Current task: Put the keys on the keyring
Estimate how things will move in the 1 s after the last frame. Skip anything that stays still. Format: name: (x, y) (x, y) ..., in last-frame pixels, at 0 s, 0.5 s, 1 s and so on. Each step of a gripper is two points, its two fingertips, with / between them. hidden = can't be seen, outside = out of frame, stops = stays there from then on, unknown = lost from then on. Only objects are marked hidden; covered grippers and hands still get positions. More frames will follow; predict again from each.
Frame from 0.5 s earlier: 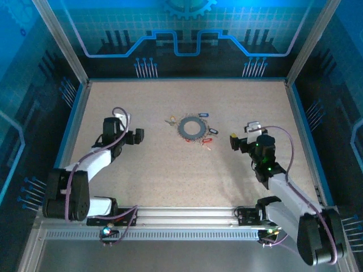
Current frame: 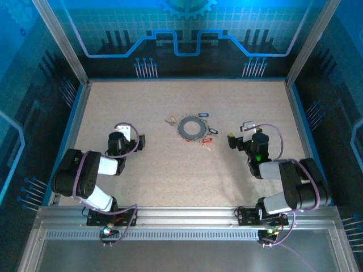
robot's left gripper: (122, 134)/(141, 135) (117, 128)/(136, 127) (118, 128)/(136, 127)

